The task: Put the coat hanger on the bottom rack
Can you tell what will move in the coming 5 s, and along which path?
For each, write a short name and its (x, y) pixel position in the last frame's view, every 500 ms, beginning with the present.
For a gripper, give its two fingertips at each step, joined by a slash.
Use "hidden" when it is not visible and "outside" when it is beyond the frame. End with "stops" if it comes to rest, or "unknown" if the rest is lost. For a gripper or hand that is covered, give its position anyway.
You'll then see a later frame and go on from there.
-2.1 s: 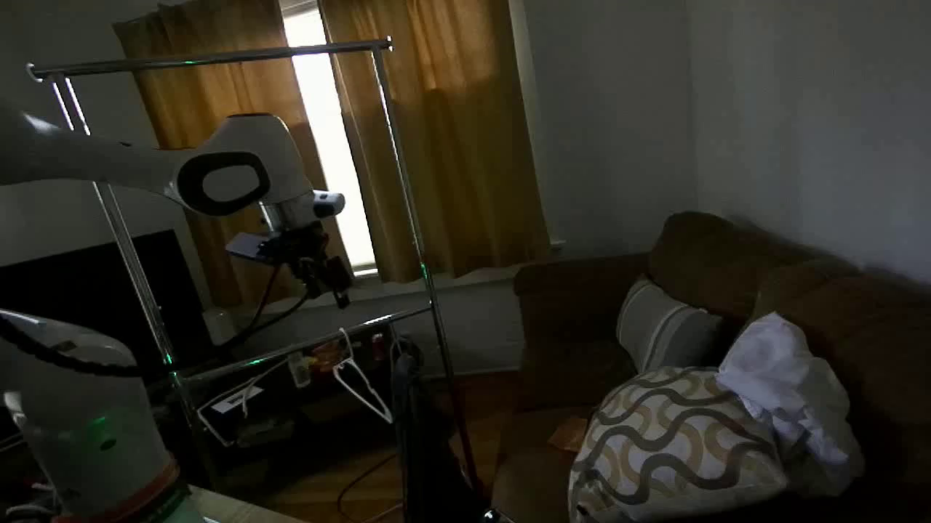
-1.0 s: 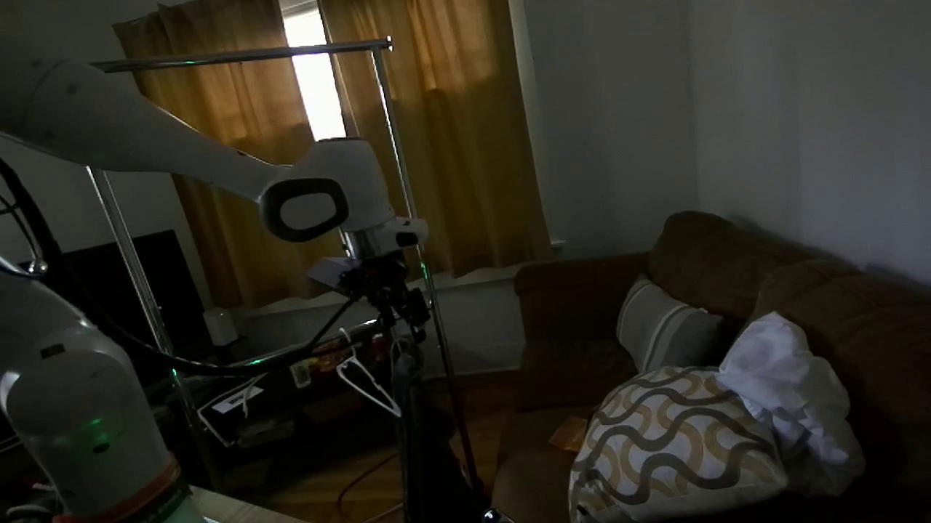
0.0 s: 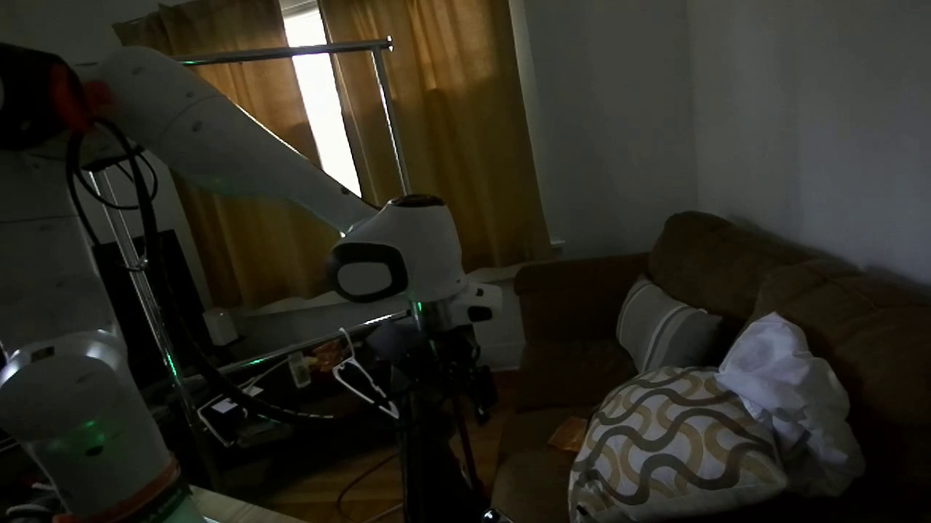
gripper: (483, 420)/(451, 395) (490, 437)/(461, 406) (520, 492)/(499, 446) outside/(545, 485) outside/(558, 488) outside outside outside outside outside outside

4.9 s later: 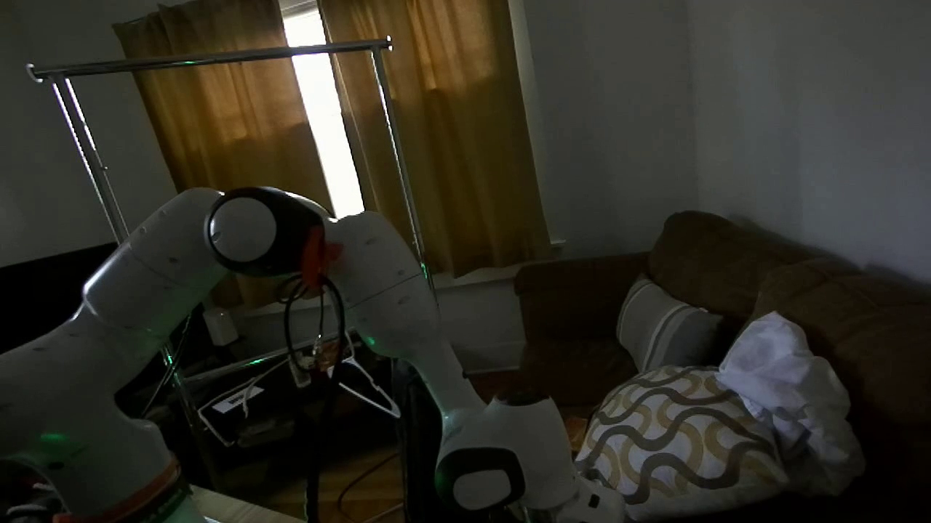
black coat hanger: hidden hidden hidden hidden hidden hidden (610, 510) (564, 472) (512, 428) (483, 396) (474, 386)
gripper: outside outside outside outside outside outside outside (578, 480)/(575, 481) (528, 407)/(526, 409) (489, 356)/(488, 359) (487, 355)/(486, 357)

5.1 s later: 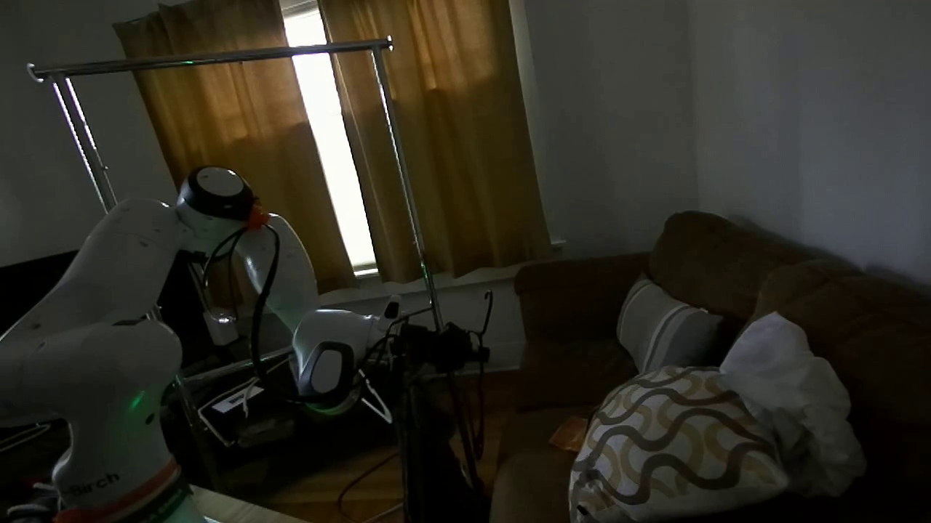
black coat hanger: (471, 384) (457, 377) (437, 372) (423, 370) (416, 371) (415, 375) (411, 378) (406, 380) stops
gripper: (487, 355)/(486, 357) (466, 344)/(465, 347) (439, 334)/(438, 337) (425, 328)/(424, 331) (418, 330)/(418, 333) (420, 331)/(420, 334) (417, 336)/(417, 339) (411, 334)/(411, 337) (405, 336)/(405, 339) (400, 341)/(400, 343) (401, 347)/(401, 350)

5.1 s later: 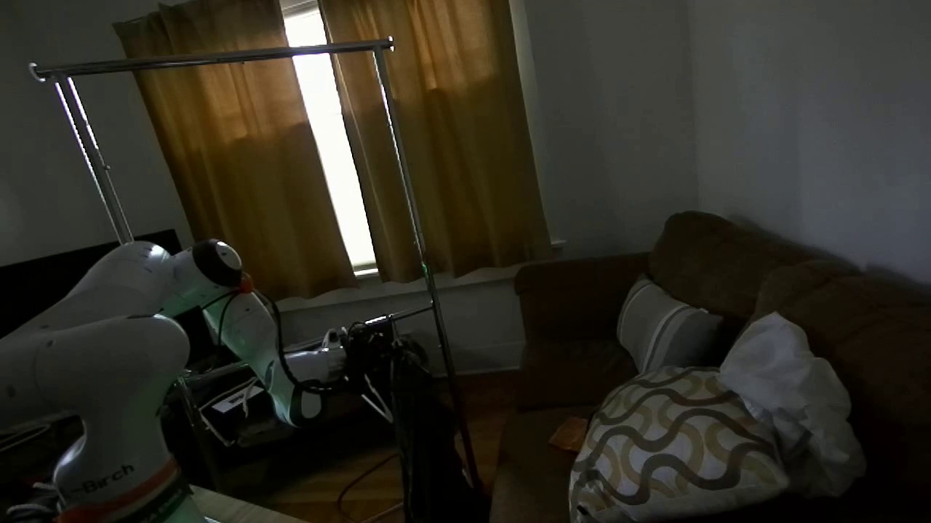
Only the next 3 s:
gripper: (401, 348)/(401, 351) (401, 347)/(399, 363) (398, 340)/(393, 370) (398, 346)/(385, 374) (393, 343)/(372, 366) (379, 330)/(353, 346) (365, 322)/(336, 335)

